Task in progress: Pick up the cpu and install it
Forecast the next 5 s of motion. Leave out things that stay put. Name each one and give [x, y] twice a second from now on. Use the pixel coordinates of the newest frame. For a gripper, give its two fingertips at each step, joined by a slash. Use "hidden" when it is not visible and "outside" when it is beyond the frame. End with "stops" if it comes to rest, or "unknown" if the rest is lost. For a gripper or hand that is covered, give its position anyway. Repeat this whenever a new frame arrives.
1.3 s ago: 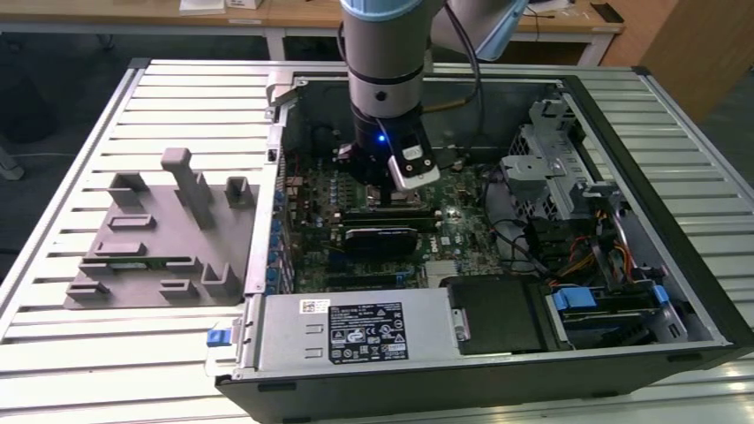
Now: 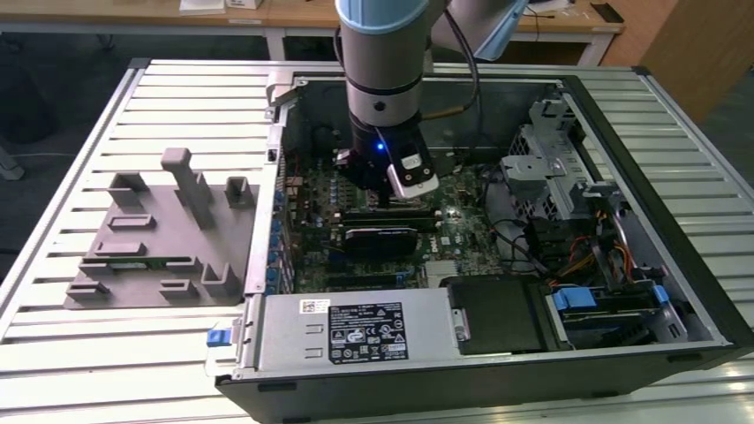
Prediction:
gripper: [384, 208]/[384, 208] [381, 208]/[381, 208] [378, 208]/[377, 208] [375, 210]/[375, 209] [373, 211]/[373, 211] [370, 208]/[370, 207] stops

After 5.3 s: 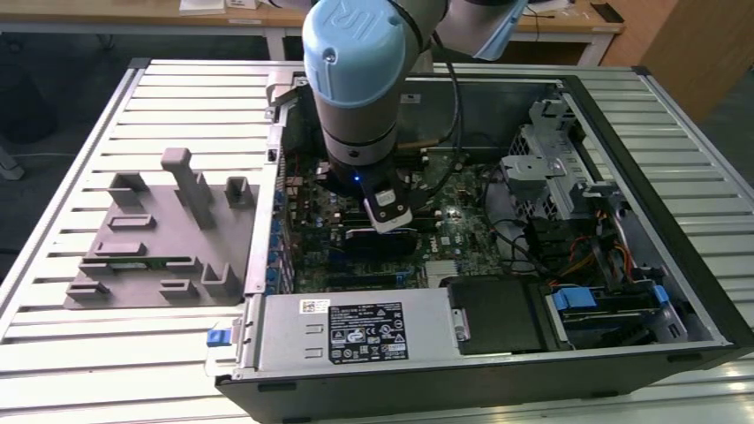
gripper: [365, 207]/[365, 207] [365, 206]/[365, 206] [366, 203]/[365, 203] [366, 198]/[365, 198] [366, 193]/[366, 193] [366, 189]/[366, 189] [366, 186]/[366, 186] [366, 185]/[366, 184] [369, 185]/[369, 185] [372, 184]/[372, 184] [380, 185]/[379, 185]

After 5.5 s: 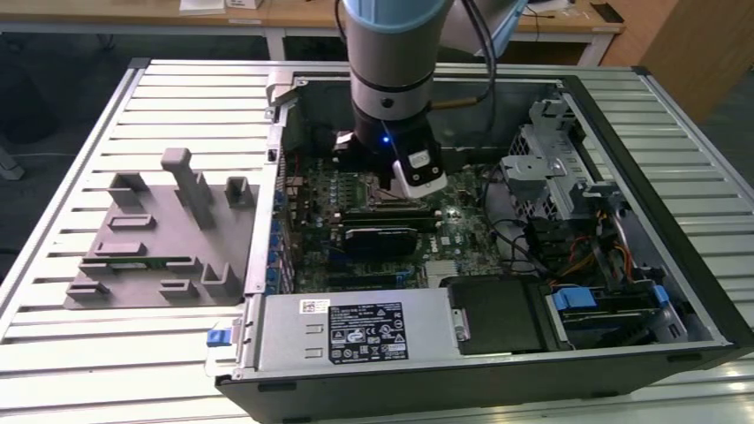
gripper: [386, 188]/[385, 188] [388, 192]/[388, 192] [389, 199]/[388, 199] [387, 202]/[386, 202] [382, 204]/[381, 204] [381, 205]/[381, 205] [380, 205]/[380, 205] [377, 206]/[377, 205] [376, 209]/[376, 209] [371, 209]/[371, 209] [366, 211]/[366, 211]

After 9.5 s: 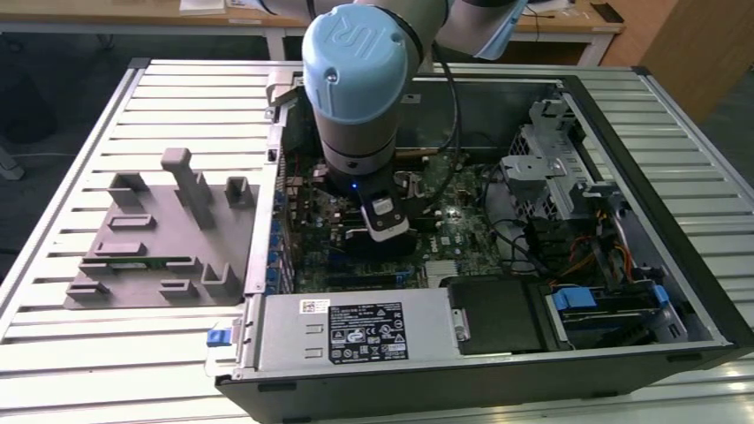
gripper: [362, 207]/[362, 207] [362, 205]/[361, 205] [361, 207]/[361, 207] [361, 206]/[361, 206] [362, 201]/[361, 201] [363, 202]/[363, 202] [370, 209]/[370, 209] [375, 206]/[375, 206] [376, 199]/[376, 199] [381, 200]/[380, 200] [385, 198]/[384, 198]

